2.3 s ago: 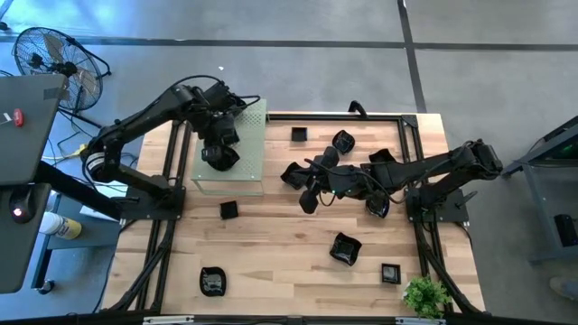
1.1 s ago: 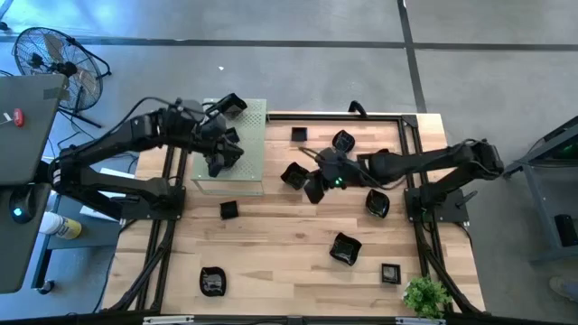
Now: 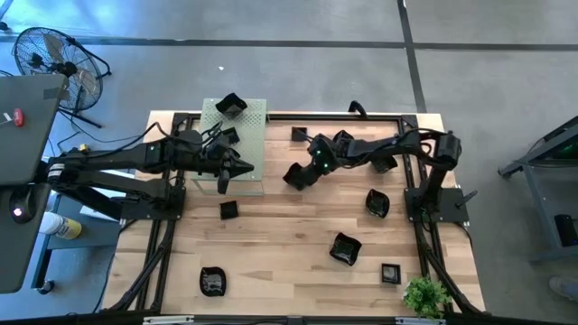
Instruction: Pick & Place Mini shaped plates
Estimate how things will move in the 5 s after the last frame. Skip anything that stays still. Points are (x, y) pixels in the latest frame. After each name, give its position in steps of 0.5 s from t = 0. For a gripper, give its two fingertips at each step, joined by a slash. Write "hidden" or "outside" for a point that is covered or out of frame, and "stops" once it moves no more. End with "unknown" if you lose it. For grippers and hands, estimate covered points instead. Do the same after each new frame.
black square bowl: (295, 176) (294, 166) (294, 148) (294, 138) (294, 142) (292, 140) (267, 119) (245, 101) (232, 92) (231, 97) (231, 100)
robot's left gripper: (254, 168)/(254, 168) (251, 163)/(251, 163) (264, 147)/(268, 151) (274, 136)/(279, 140) (280, 136)/(283, 139) (279, 134)/(279, 134) (260, 120)/(260, 120) (221, 91)/(221, 91) (222, 95)/(222, 95) (217, 97)/(217, 97) (220, 101)/(220, 101)
robot's right gripper: (307, 172)/(307, 172) (307, 162)/(307, 162) (310, 141)/(311, 141) (309, 132)/(309, 132) (307, 135)/(307, 134) (306, 134)/(308, 133) (301, 138)/(308, 130) (299, 144)/(304, 136) stops

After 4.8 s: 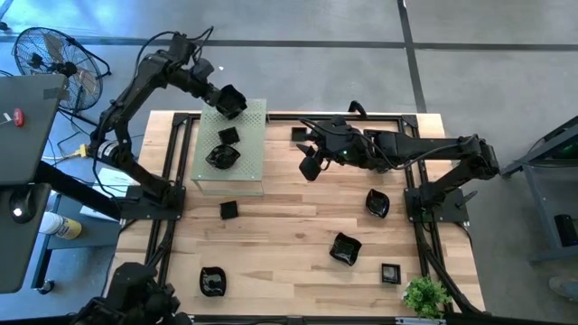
robot's left gripper: (219, 97)/(219, 97) (219, 103)/(220, 104) (217, 94)/(219, 96) (242, 122)/(242, 122) (247, 144)/(247, 144) (254, 150)/(254, 150) stops
robot's right gripper: (298, 145)/(303, 138) (298, 145)/(303, 137) (297, 147)/(302, 140) (292, 173)/(292, 172) (340, 177)/(341, 177) (359, 223)/(361, 219) (385, 266)/(385, 260) (389, 265)/(388, 259) (387, 265)/(387, 264) (383, 264)/(383, 264) (389, 264)/(389, 260)

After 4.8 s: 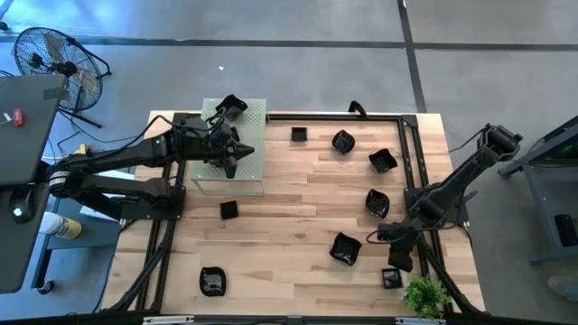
small black square dish: (392, 278) (392, 278) (392, 278) (391, 280) (381, 276) (355, 241) (322, 197) (303, 181) (286, 169) (282, 169) (281, 170)
robot's left gripper: (254, 150)/(254, 150) (254, 150)/(254, 150) (254, 150)/(254, 150) (254, 150)/(254, 150) (254, 150)/(254, 150) (255, 152)/(255, 152) (255, 154)/(255, 154) (267, 162)/(269, 167) (273, 161)/(276, 166) stops
robot's right gripper: (389, 265)/(390, 263) (392, 266)/(391, 260) (391, 272)/(389, 266) (389, 275)/(389, 274) (383, 275)/(383, 274) (357, 238)/(357, 238) (316, 181)/(317, 181) (296, 165)/(296, 165) (293, 164)/(293, 163) (288, 164)/(288, 163) (287, 164)/(289, 161)

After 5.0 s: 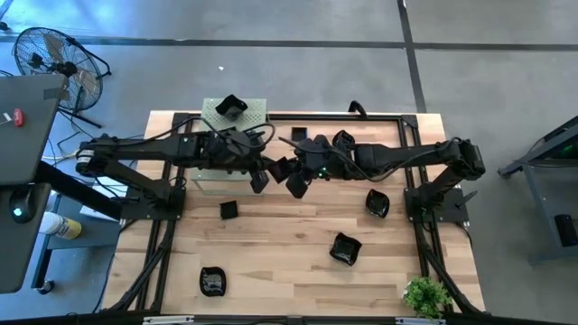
small black square dish: (281, 170) (252, 150) (228, 133) (230, 134) (231, 133) (228, 128) (223, 127) (226, 129) (231, 132) stops
robot's left gripper: (275, 163)/(275, 163) (244, 135)/(244, 135) (220, 129)/(220, 129) (224, 129)/(224, 129) (227, 131)/(227, 131) (224, 124)/(224, 124) (213, 125)/(213, 125) (217, 130)/(217, 130) (221, 130)/(222, 130) stops

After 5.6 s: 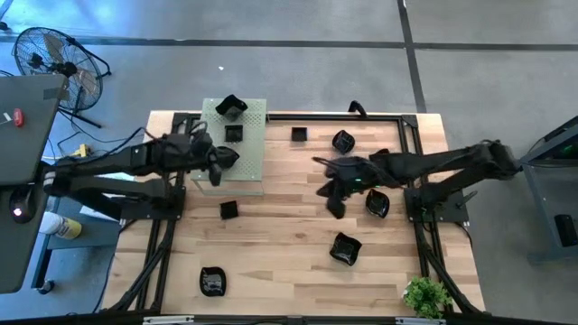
black leaf-shaped dish: (343, 142) (343, 142) (343, 142) (343, 142) (343, 142) (342, 140) (335, 151) (306, 210) (281, 227) (276, 227) (276, 227)
robot's left gripper: (236, 155)/(236, 155) (239, 175)/(239, 175) (245, 181)/(245, 181) (245, 181)/(245, 181) (245, 181)/(245, 181) (245, 181)/(245, 181) (245, 181)/(245, 181) (245, 181)/(245, 181) (245, 182)/(245, 182) (245, 186)/(245, 186) (252, 201)/(252, 201)
robot's right gripper: (317, 193)/(317, 193) (352, 196)/(353, 196) (356, 163)/(359, 163) (356, 144)/(361, 145) (348, 145)/(354, 147) (350, 140)/(350, 141) (345, 141)/(345, 141) (311, 200)/(311, 200) (283, 216)/(283, 216) (279, 217)/(279, 214) (303, 209)/(303, 209)

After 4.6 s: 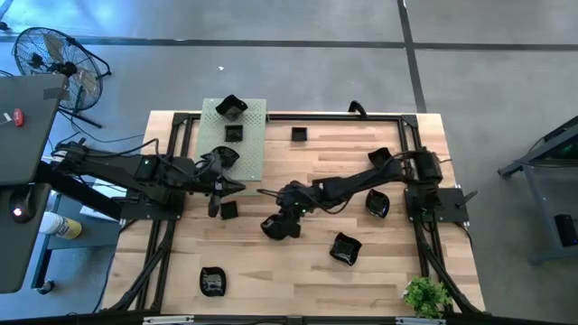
black leaf-shaped dish: (275, 227) (276, 227) (276, 227) (277, 227) (277, 228) (279, 229) (277, 221) (249, 177) (228, 156) stops
robot's left gripper: (245, 188)/(246, 188) (253, 204)/(253, 204) (259, 217)/(259, 218) (263, 216)/(267, 220) (265, 217)/(268, 220) (271, 222)/(271, 222) (269, 211)/(269, 211) (237, 164)/(237, 164) (215, 148)/(215, 148) (211, 151)/(211, 151) (210, 152)/(212, 153)
robot's right gripper: (278, 217)/(279, 213) (308, 207)/(308, 207) (335, 198)/(335, 198) (337, 202)/(337, 202) (336, 203)/(336, 202) (336, 203)/(336, 202) (336, 202)/(336, 202) (334, 198)/(334, 198) (332, 188)/(332, 187) (331, 180)/(331, 180) (331, 180)/(332, 180)

